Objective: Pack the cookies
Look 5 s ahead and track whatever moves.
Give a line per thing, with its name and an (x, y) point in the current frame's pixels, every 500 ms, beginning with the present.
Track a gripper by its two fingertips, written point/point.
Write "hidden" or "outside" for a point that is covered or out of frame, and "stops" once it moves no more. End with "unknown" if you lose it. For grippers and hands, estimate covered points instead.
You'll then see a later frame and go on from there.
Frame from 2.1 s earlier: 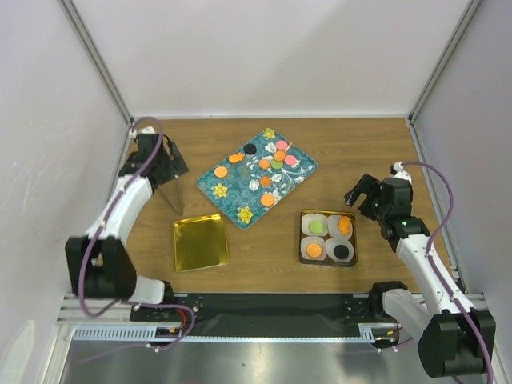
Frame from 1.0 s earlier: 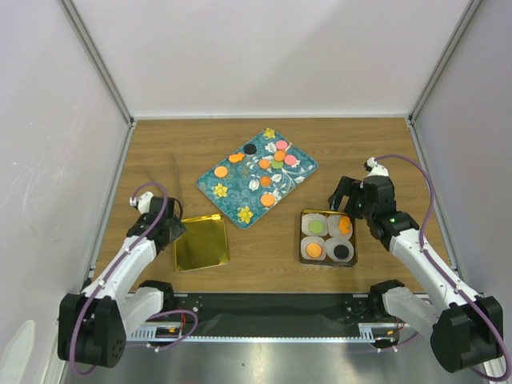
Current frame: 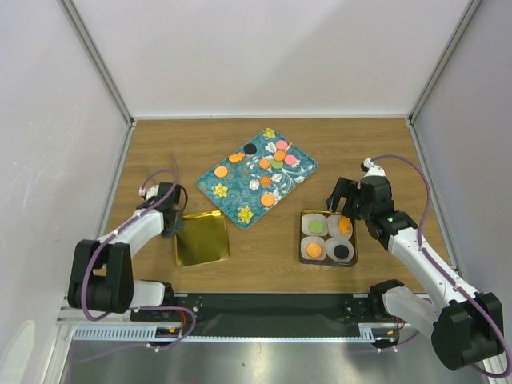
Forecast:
square tin lid with snowman print and gold underside: (201, 238) (199, 235) (204, 232) (210, 226) (226, 215) (250, 208) (264, 202) (280, 195) (293, 175) stops
robot's left gripper: (172, 233)/(174, 232) (171, 229)/(172, 228) (173, 226)/(173, 226) (181, 219)/(181, 219) (195, 207)/(195, 207) (222, 198)/(222, 198) (236, 191)/(236, 191) (232, 183)/(249, 181) (255, 190)/(278, 207) (278, 200)/(292, 218) (279, 183)/(295, 199)
robot's right gripper: (328, 201)/(353, 206) (328, 201)/(353, 206) (327, 201)/(352, 206) (313, 201)/(338, 203) (278, 205)/(302, 201) (264, 205)/(287, 201) (275, 195)/(282, 195) (290, 188)/(292, 189) (307, 168)/(310, 169) stops

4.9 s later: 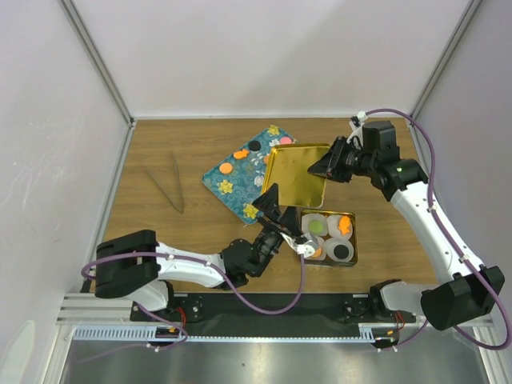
square tin lid with snowman print and gold underside: (295, 175) (294, 175) (293, 172) (297, 166) (305, 173) (286, 192) (290, 209) (293, 219) (290, 218) (285, 217) (284, 221)
square tin with cookies in paper cups: (328, 238) (328, 238) (328, 238) (328, 238) (328, 238) (328, 238) (328, 238) (328, 238) (328, 238) (319, 237) (309, 236)
robot's left gripper: (278, 184)/(294, 200) (291, 180)/(303, 194) (299, 184)/(302, 189) (305, 180)/(307, 182) (304, 186)/(307, 189) (281, 183)/(283, 184) (289, 213)/(290, 213) (284, 207)/(285, 207) (281, 208)/(282, 208) (278, 205)/(279, 205) (277, 211)/(277, 210)
robot's right gripper: (309, 170)/(312, 172) (309, 171)/(311, 173) (308, 168)/(310, 170) (308, 163)/(323, 170) (347, 136)/(374, 146) (353, 193)/(378, 205) (352, 215)/(367, 223) (347, 223)/(357, 229) (351, 222)/(362, 228) (348, 231)/(352, 233) (331, 229)/(335, 231)

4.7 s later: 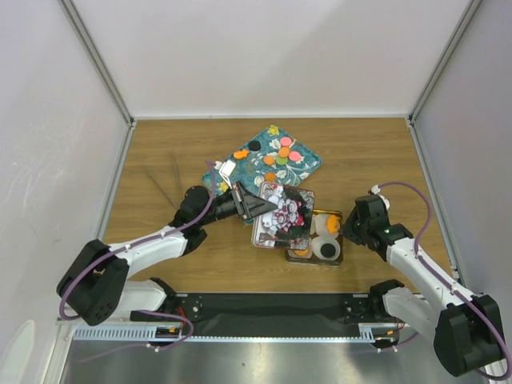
square tin lid with snowman print and gold underside: (283, 216) (284, 224) (290, 221) (301, 219) (309, 222) (306, 225) (305, 224) (303, 227) (293, 227) stops
square tin with cookies in paper cups: (315, 237) (305, 236) stops
robot's left gripper: (276, 205)/(277, 205) (276, 212)/(277, 211) (280, 208)/(281, 207) (292, 207)/(293, 206) (301, 209)/(301, 207) (301, 212)/(302, 209) (301, 212)/(303, 208) (295, 213)/(297, 209) (285, 214)/(288, 210) (278, 217)/(283, 214) (275, 216)/(281, 214)
robot's right gripper: (340, 230)/(344, 232) (330, 228)/(337, 232) (335, 213)/(350, 223) (327, 208)/(347, 220) (321, 215)/(341, 225) (320, 218)/(339, 228) stops

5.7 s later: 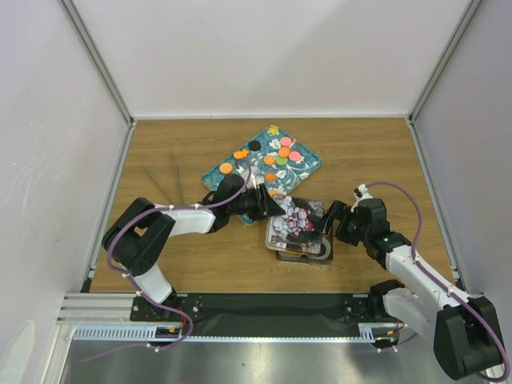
square tin lid with snowman print and gold underside: (294, 225) (296, 226) (298, 226) (299, 226) (299, 228) (299, 230) (301, 232) (303, 234) stops
robot's left gripper: (279, 214)/(284, 212) (278, 215)/(285, 213) (280, 215)/(287, 213) (280, 215)/(288, 213) (279, 216)/(288, 215) (279, 220)/(289, 219) (279, 222)/(290, 221) stops

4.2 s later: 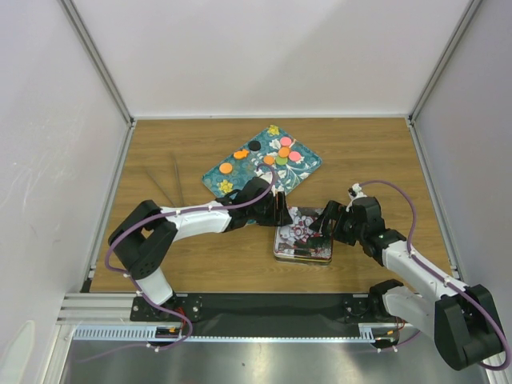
robot's right gripper: (310, 226)/(330, 233) (310, 225)/(330, 233) (310, 225)/(330, 232) (312, 224)/(330, 231) (310, 223)/(329, 230) (312, 222)/(331, 230) (315, 220)/(335, 229) (327, 212)/(347, 223) (328, 208)/(336, 214) (326, 220)/(334, 225) (334, 222)/(346, 230)

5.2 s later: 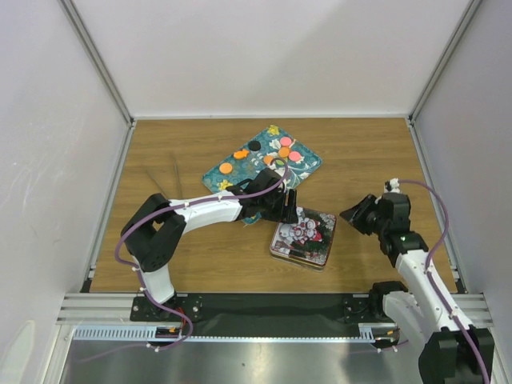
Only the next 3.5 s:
robot's left gripper: (281, 218)/(297, 221) (281, 218)/(297, 221) (281, 218)/(298, 221) (282, 216)/(299, 219) (272, 196)/(289, 197) (268, 186)/(285, 186) (266, 184)/(283, 184) (239, 197)/(255, 201)
robot's right gripper: (341, 213)/(344, 216) (320, 195)/(320, 195) (319, 205)/(319, 205) (324, 199)/(324, 199) (317, 221)/(317, 221) (299, 253)/(299, 253) (309, 239)/(310, 240) (322, 183)/(343, 190)

